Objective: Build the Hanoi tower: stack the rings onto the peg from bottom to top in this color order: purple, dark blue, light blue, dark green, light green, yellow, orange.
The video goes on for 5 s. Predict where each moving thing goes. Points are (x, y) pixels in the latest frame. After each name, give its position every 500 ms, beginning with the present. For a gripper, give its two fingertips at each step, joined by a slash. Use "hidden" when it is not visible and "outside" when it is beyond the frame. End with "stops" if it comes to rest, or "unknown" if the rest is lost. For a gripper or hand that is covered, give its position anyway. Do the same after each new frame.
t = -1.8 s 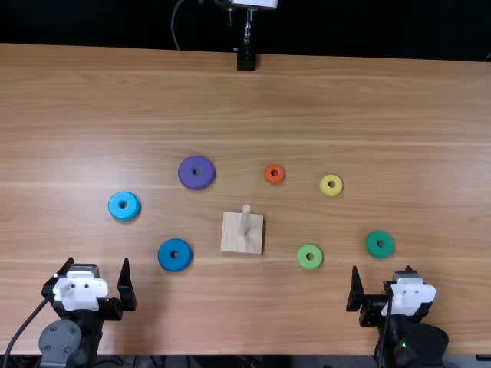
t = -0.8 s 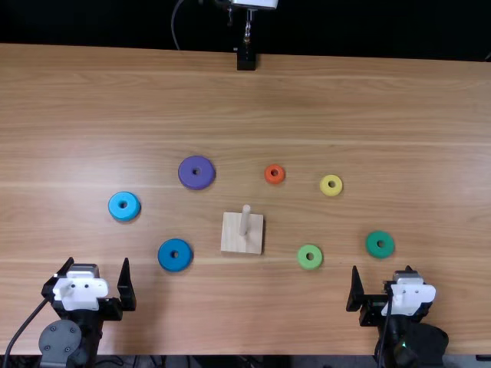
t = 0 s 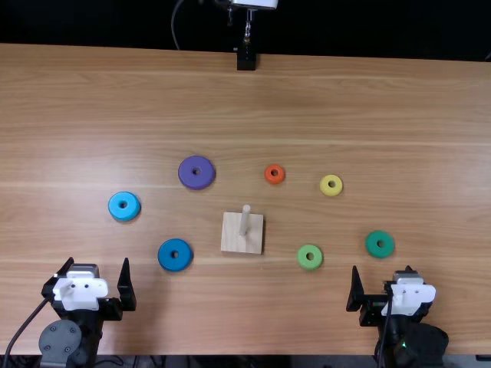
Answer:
robot's left gripper: (76, 260)/(128, 260) (76, 260)/(127, 260) (73, 246)/(126, 247) (91, 244)/(142, 254) (70, 240)/(129, 250) (39, 240)/(109, 250) (39, 212)/(111, 223) (74, 163)/(135, 178) (130, 151)/(181, 172) (141, 149)/(189, 169) (149, 136)/(195, 155)

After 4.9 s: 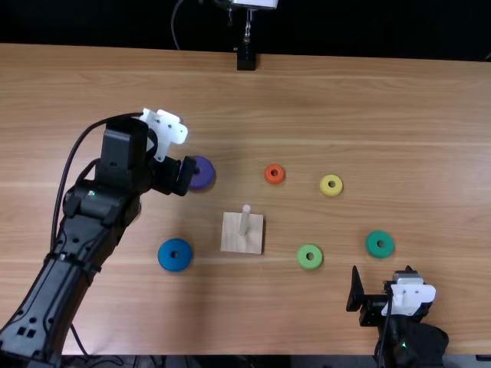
robot's left gripper: (148, 139)/(194, 158) (158, 154)/(201, 172) (174, 149)/(216, 169) (178, 149)/(218, 168) (179, 156)/(218, 174) (177, 162)/(215, 179) (177, 164)/(215, 182) (178, 168)/(215, 185) (179, 164)/(216, 182) stops

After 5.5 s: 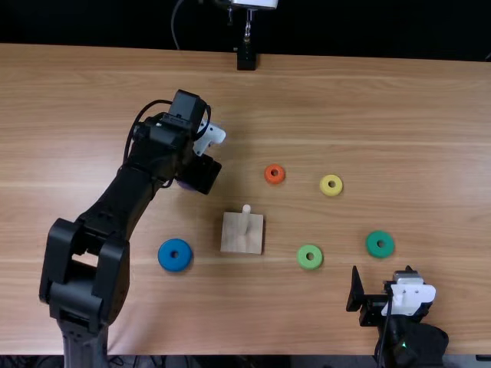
purple ring: (193, 173) (183, 174) (178, 168) (180, 185) (194, 199) (219, 200) (232, 203) (242, 205) (245, 206) (246, 208) (244, 221)
robot's left gripper: (176, 166)/(209, 182) (164, 157)/(202, 174) (155, 160)/(194, 178) (165, 182)/(206, 199) (170, 197)/(212, 216) (197, 191)/(238, 211) (215, 193)/(255, 215) (225, 192)/(264, 214) (229, 196)/(268, 218) stops

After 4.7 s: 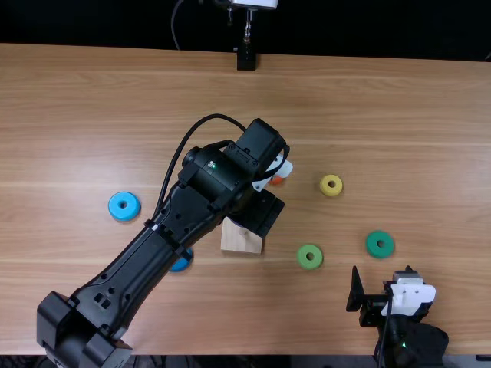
purple ring: (246, 209) (242, 231) stops
robot's left gripper: (230, 197)/(268, 218) (228, 194)/(271, 219) (214, 159)/(261, 180) (159, 131)/(213, 145) (133, 169)/(185, 177) (139, 191)/(187, 210) (141, 216)/(185, 237) (145, 228)/(187, 249) (146, 236)/(187, 258) (148, 237)/(188, 259) (164, 230)/(204, 247)

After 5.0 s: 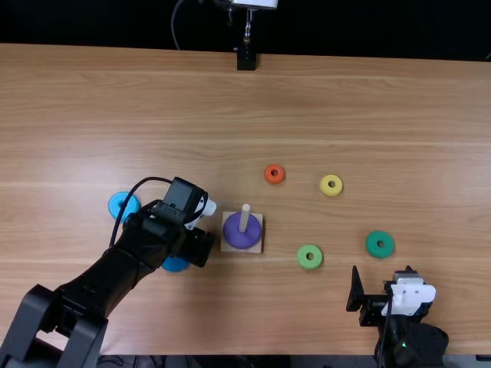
robot's left gripper: (164, 230)/(204, 247) (150, 258)/(191, 275) (151, 257)/(192, 273) (155, 248)/(196, 265) (155, 248)/(197, 264) (159, 241)/(200, 258) (159, 241)/(200, 258) (158, 242)/(199, 259) (156, 249)/(197, 265) (155, 250)/(196, 266) (160, 251)/(192, 264)

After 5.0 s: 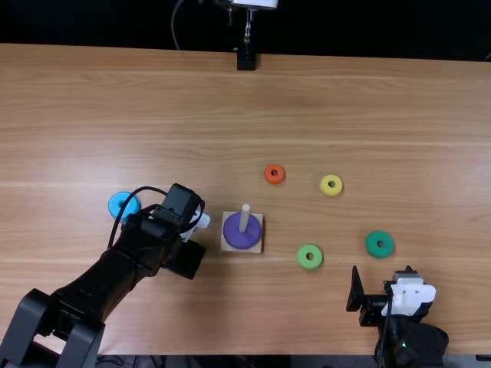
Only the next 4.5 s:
robot's left gripper: (160, 251)/(192, 264) (160, 250)/(190, 263) (159, 235)/(192, 248) (162, 208)/(198, 222) (191, 201)/(227, 217) (208, 200)/(244, 217) (223, 196)/(259, 214) (226, 196)/(261, 213) (229, 199)/(264, 217) (232, 197)/(266, 214)

